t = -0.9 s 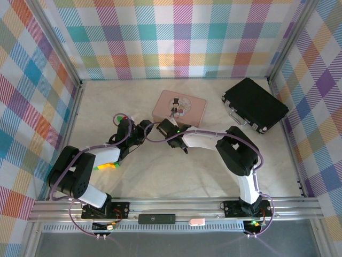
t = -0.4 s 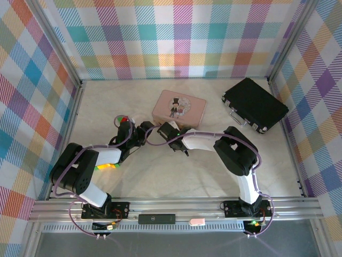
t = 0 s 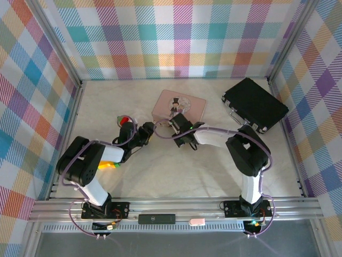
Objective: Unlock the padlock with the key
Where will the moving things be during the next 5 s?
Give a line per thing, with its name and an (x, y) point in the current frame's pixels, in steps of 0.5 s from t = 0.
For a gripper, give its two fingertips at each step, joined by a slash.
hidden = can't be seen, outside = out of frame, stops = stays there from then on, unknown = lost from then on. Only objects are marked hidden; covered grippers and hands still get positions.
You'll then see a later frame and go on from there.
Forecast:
robot's left gripper: (152, 133)/(156, 126) (159, 132)/(161, 127) (158, 131)/(160, 125) (157, 132)/(160, 125) (160, 133)/(162, 127) (169, 130)/(172, 125) (175, 126)/(176, 123) (176, 125)/(176, 125) (176, 125)/(176, 125) (175, 125)/(175, 124) (171, 122)/(171, 122)
robot's right gripper: (181, 136)/(181, 136) (177, 136)/(185, 132) (181, 135)/(187, 132) (181, 135)/(186, 133) (180, 133)/(181, 132) (180, 132)/(180, 132) (178, 133)/(179, 132) (177, 132)/(178, 132) (178, 130)/(185, 128) (196, 114)/(209, 119) (195, 113)/(205, 120)

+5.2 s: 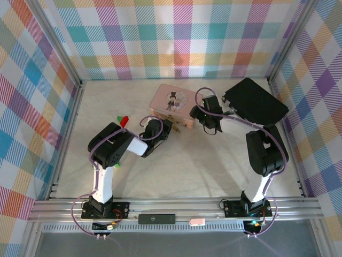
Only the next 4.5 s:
brass padlock: (174, 124) (169, 122) (170, 122) (173, 147) (173, 152) stops
small metal key: (179, 132) (173, 127) (173, 127) (173, 156) (171, 161) stops
robot's left gripper: (170, 122)/(170, 122) (162, 119)/(162, 119) (165, 117)/(165, 117) (172, 142)/(172, 142) (173, 150)/(174, 150) (164, 138)/(174, 138) (128, 123)/(145, 120) (95, 135)/(113, 130) (99, 131)/(116, 127) (107, 129)/(124, 126)
robot's right gripper: (195, 113)/(205, 120) (195, 113)/(205, 120) (193, 111)/(206, 117) (203, 125)/(221, 127) (216, 126)/(234, 128) (228, 124)/(246, 126) (228, 122)/(246, 123) stops

